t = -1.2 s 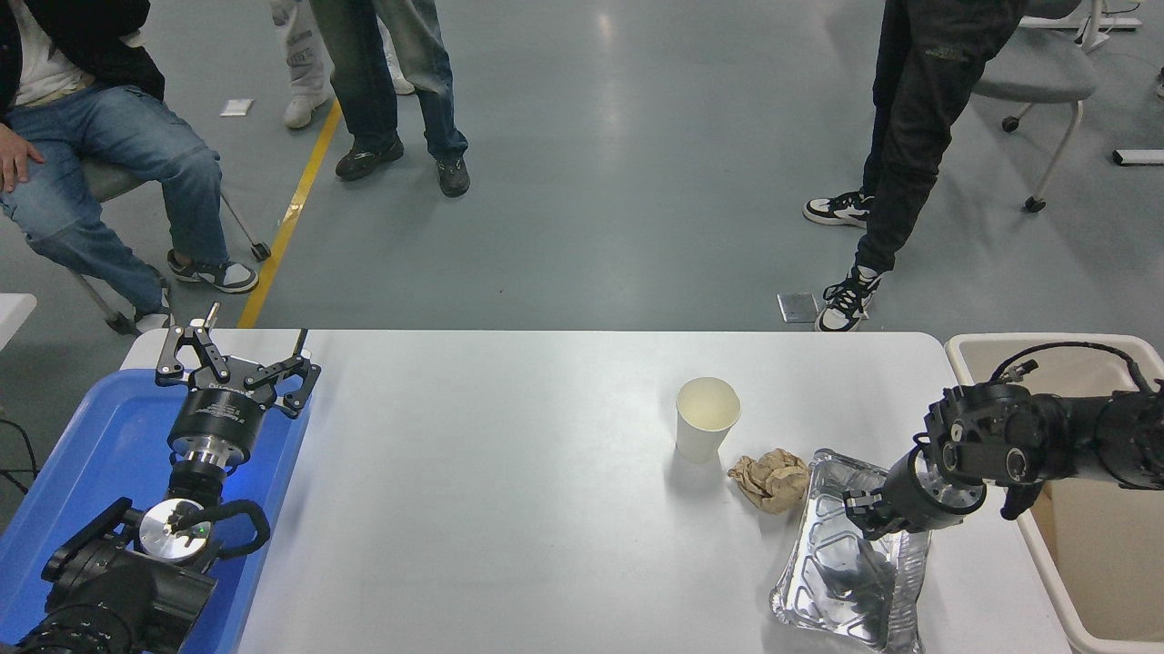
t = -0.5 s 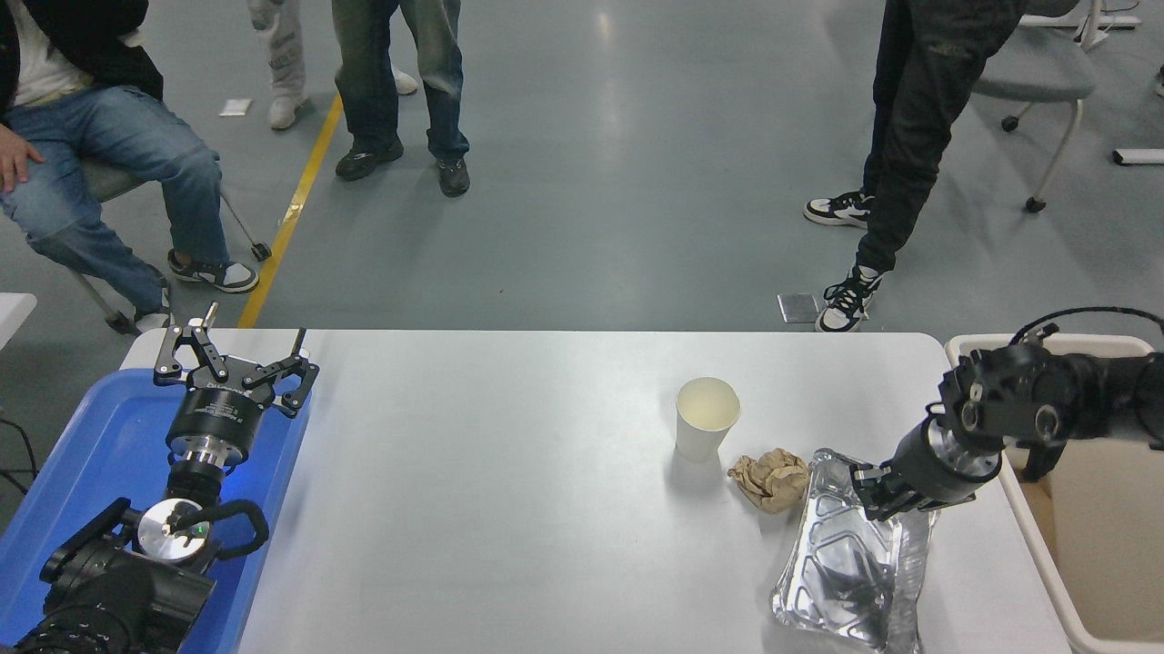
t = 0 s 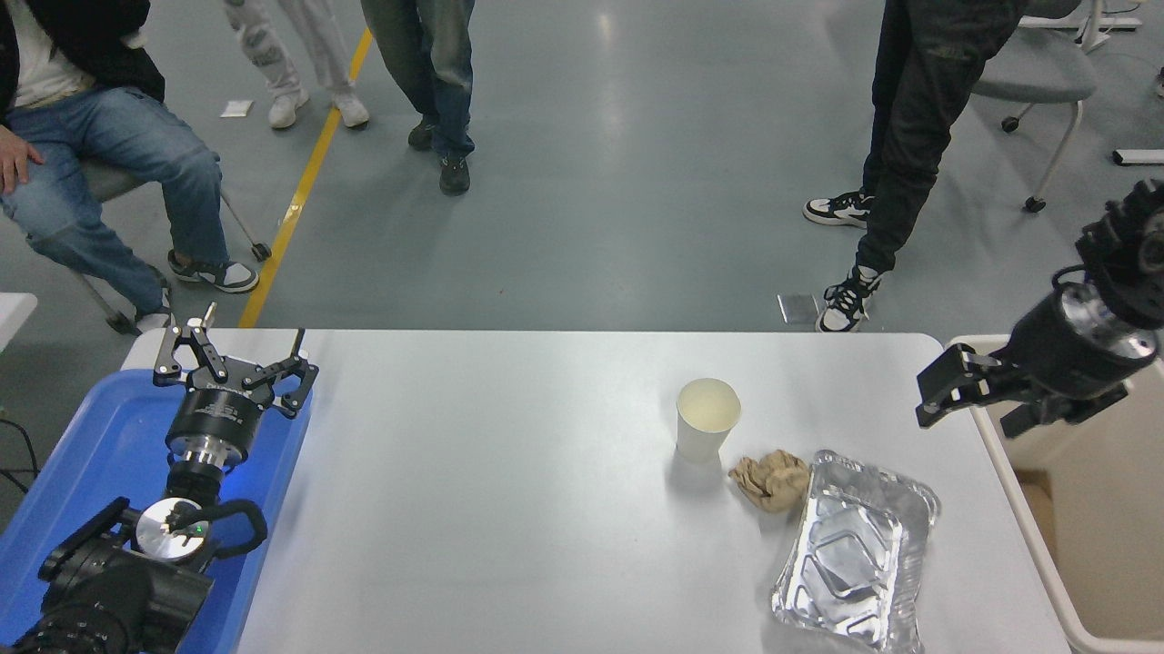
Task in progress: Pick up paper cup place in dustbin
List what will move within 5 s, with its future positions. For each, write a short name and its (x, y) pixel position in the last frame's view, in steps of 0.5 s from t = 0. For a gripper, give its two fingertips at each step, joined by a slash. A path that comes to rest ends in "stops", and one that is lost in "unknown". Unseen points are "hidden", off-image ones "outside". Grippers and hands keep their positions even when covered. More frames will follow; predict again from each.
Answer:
white paper cup: (706, 418) (706, 418) (706, 418) (706, 418) (706, 418) (706, 418) (706, 410) (707, 399) (721, 382) (760, 316) (850, 216)
robot's right gripper: (911, 430)/(997, 440) (926, 339)/(1024, 345) (887, 293)/(993, 297) (757, 315)/(846, 305) (691, 371)/(761, 361) (699, 394)/(765, 383) (734, 417)/(735, 416) (734, 403)/(734, 403) (735, 389)/(735, 389) (784, 330)/(784, 330) (853, 202)/(853, 202)

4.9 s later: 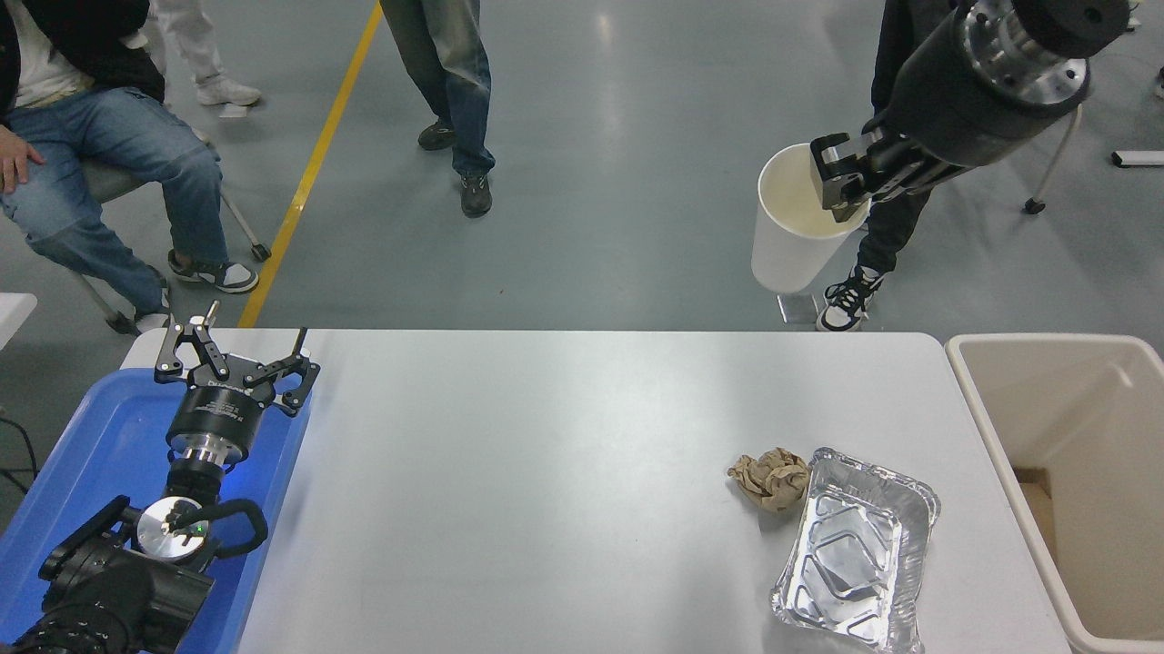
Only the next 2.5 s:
white paper cup: (806, 218) (1030, 209) (1123, 315) (1134, 448) (1080, 498) hidden
robot's right gripper: (839, 215)/(839, 215) (1036, 194)/(1036, 194) outside outside (1088, 483)/outside (1104, 425)/outside

